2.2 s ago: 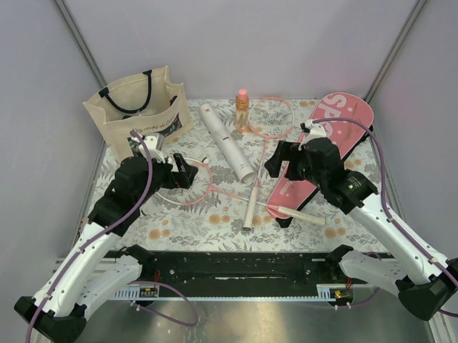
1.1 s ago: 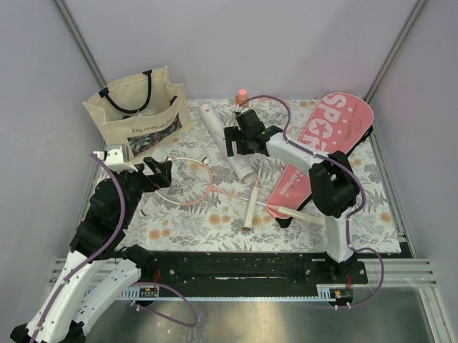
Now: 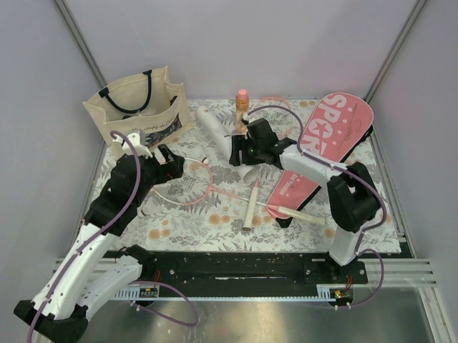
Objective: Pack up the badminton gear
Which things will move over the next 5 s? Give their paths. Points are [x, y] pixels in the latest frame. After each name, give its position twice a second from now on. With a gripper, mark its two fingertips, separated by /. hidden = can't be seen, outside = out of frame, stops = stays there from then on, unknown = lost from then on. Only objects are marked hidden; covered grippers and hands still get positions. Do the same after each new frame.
white shuttlecock tube: [227, 145] [232, 149] [234, 146] [232, 151] [230, 159] [213, 174] [213, 202] [214, 211] [214, 213] [213, 215] [216, 210]
clear plastic tube lid: [202, 111] [205, 106] [204, 88] [200, 92] [201, 99] [203, 109] [224, 138] [233, 149] [235, 153] [237, 155] [243, 152]
robot's left gripper: [160, 163]/[183, 158] [186, 157]/[206, 149] [217, 144]/[231, 140] [227, 140]/[236, 138] [226, 149]/[236, 149] [208, 164]/[221, 170] [213, 194]/[223, 204] [216, 200]/[224, 213] [216, 201]/[224, 214] [215, 204]/[224, 216] [219, 199]/[227, 211]
robot's right gripper: [231, 162]/[247, 160] [239, 175]/[253, 174] [244, 180]/[251, 179] [244, 186]/[248, 184] [246, 192]/[255, 188] [253, 173]/[266, 166] [244, 140]/[250, 133] [230, 152]/[233, 149] [234, 155]/[235, 153] [236, 158]/[236, 158] [244, 154]/[244, 154]

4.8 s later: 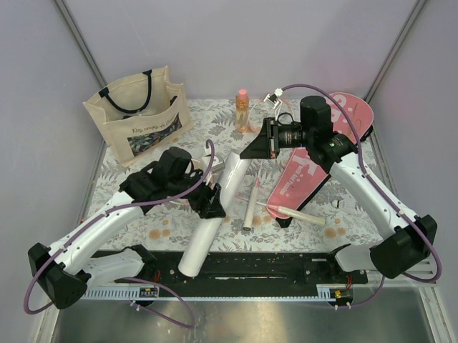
white shuttlecock tube: [214, 214] [220, 204] [220, 202] [209, 206] [183, 180] [174, 174] [181, 178] [191, 185] [195, 188] [196, 189] [198, 191]
clear plastic tube lid: [240, 156] [248, 147] [252, 142] [259, 136] [269, 155] [239, 161] [241, 165] stops
robot's left gripper: [217, 201]/[226, 214] [222, 193]/[230, 205] [223, 189]/[231, 202] [210, 194]/[222, 205] [177, 170]/[195, 179] [166, 167]/[185, 173] [174, 170]/[192, 178] [188, 176]/[204, 186] [190, 178]/[206, 188] [192, 180]/[207, 190] [194, 181]/[209, 192]
robot's right gripper: [241, 155]/[241, 155] [248, 149]/[248, 149] [253, 140]/[253, 140] [261, 132]/[261, 132] [273, 151]/[273, 151] [239, 155]/[239, 155] [237, 158]/[243, 159] [292, 161]/[299, 166] [340, 184]/[349, 197] [349, 184]/[360, 196] [349, 183]/[364, 198]

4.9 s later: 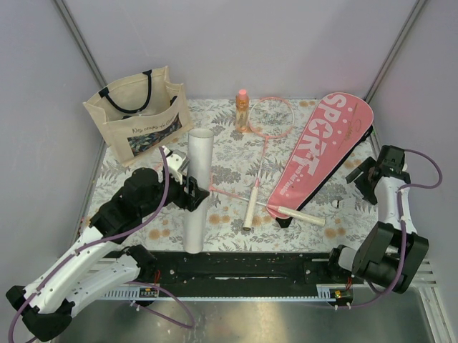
white shuttlecock tube: [198, 191] [198, 191] [198, 191] [198, 192] [205, 195] [211, 197] [214, 196] [216, 194] [215, 194] [218, 187] [220, 180]
white shuttlecock: [345, 205] [345, 205] [341, 201] [339, 201] [321, 156] [292, 140] [270, 152] [250, 165] hidden hidden hidden
robot's left gripper: [194, 181]/[209, 192] [194, 182]/[209, 192] [194, 182]/[209, 193] [195, 183]/[209, 194] [204, 185]/[216, 199] [210, 190]/[219, 207] [215, 186]/[223, 204] [217, 188]/[225, 206] [218, 186]/[226, 205] [216, 188]/[225, 206] [220, 176]/[232, 190]
robot's right gripper: [349, 182]/[364, 197] [344, 187]/[357, 201] [343, 190]/[347, 194] [343, 193]/[343, 193] [345, 145]/[345, 145] [289, 133]/[289, 133] [266, 149]/[266, 149] [250, 161]/[250, 161] [243, 166]/[243, 166] [244, 160]/[255, 155] [261, 176]/[270, 160]

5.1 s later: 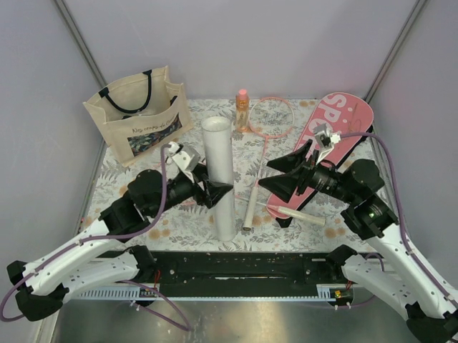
white shuttlecock tube: [220, 179] [225, 167] [226, 167] [246, 162] [270, 157] [293, 152] [296, 156] [296, 158] [292, 158] [269, 178] [261, 184]
white shuttlecock: [198, 155] hidden hidden hidden hidden [198, 155] [198, 155] [198, 155] [198, 148] [195, 119] [194, 132]
robot's left gripper: [219, 171]/[232, 184] [225, 159]/[237, 170] [225, 160]/[238, 168] [218, 159]/[236, 166] [195, 158]/[219, 164] [170, 143]/[194, 144] [190, 138]/[205, 143] [192, 148]/[203, 151] [204, 147]/[204, 147] [195, 116]/[195, 116] [186, 132]/[186, 132]
robot's right gripper: [258, 180]/[266, 163] [236, 190]/[242, 174] [226, 193]/[234, 179] [230, 188]/[240, 175] [252, 170]/[267, 163] [279, 171]/[296, 165] [283, 177]/[300, 170] [284, 178]/[300, 171] [281, 178]/[298, 170] [270, 199]/[283, 184] [266, 204]/[276, 185]

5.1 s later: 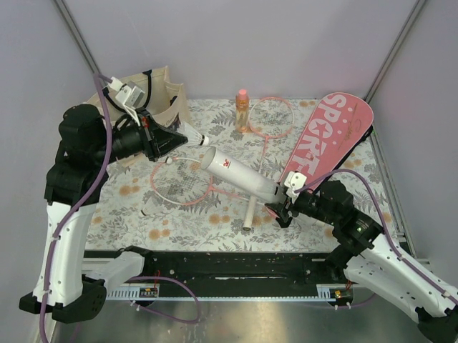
white shuttlecock tube: [259, 185] [256, 184] [254, 183] [250, 182] [250, 184] [251, 179] stops
white shuttlecock: [194, 136] [194, 143] [198, 151] hidden hidden hidden hidden hidden hidden hidden hidden
white shuttlecock: [150, 208] [150, 208] [150, 208] [150, 208] [150, 208] [150, 208] [150, 208] [150, 208] [150, 207] [156, 198] [163, 163]
robot's left gripper: [187, 137]/[187, 137] [194, 147]/[194, 147] [193, 152]/[193, 152] [204, 159]/[204, 159] [201, 157]/[207, 160] [172, 132]/[190, 136] [143, 157]/[161, 149] [148, 194]/[159, 189] [145, 203]/[153, 199] [149, 197]/[149, 197] [158, 162]/[158, 162]
robot's right gripper: [265, 204]/[275, 184] [263, 200]/[273, 180] [261, 200]/[271, 179] [258, 198]/[267, 178] [255, 200]/[263, 179] [255, 198]/[264, 178] [260, 198]/[270, 178] stops

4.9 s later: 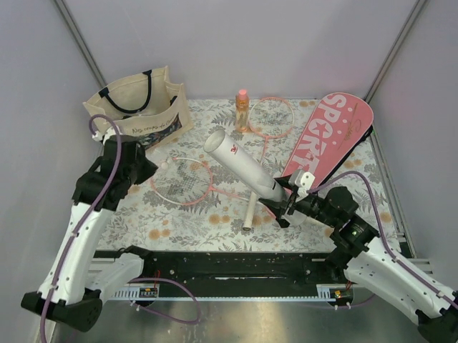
white shuttlecock tube: [253, 177] [252, 180] [252, 182] [253, 183] [253, 182] [253, 182] [252, 182] [251, 183] [249, 184] stops
white shuttlecock: [158, 167] [191, 144] [204, 145] [202, 149] [200, 153] [199, 154] [199, 155] [200, 158] [201, 162] [203, 165] hidden
robot's left gripper: [155, 166]/[155, 166] [184, 135]/[184, 135] [195, 143]/[195, 143] [194, 152]/[194, 152] [193, 157]/[193, 157] [189, 158]/[189, 158] [189, 158]/[189, 158] [191, 157]/[191, 157] [196, 161]/[196, 161] [194, 163]/[194, 163] [193, 167]/[197, 166]

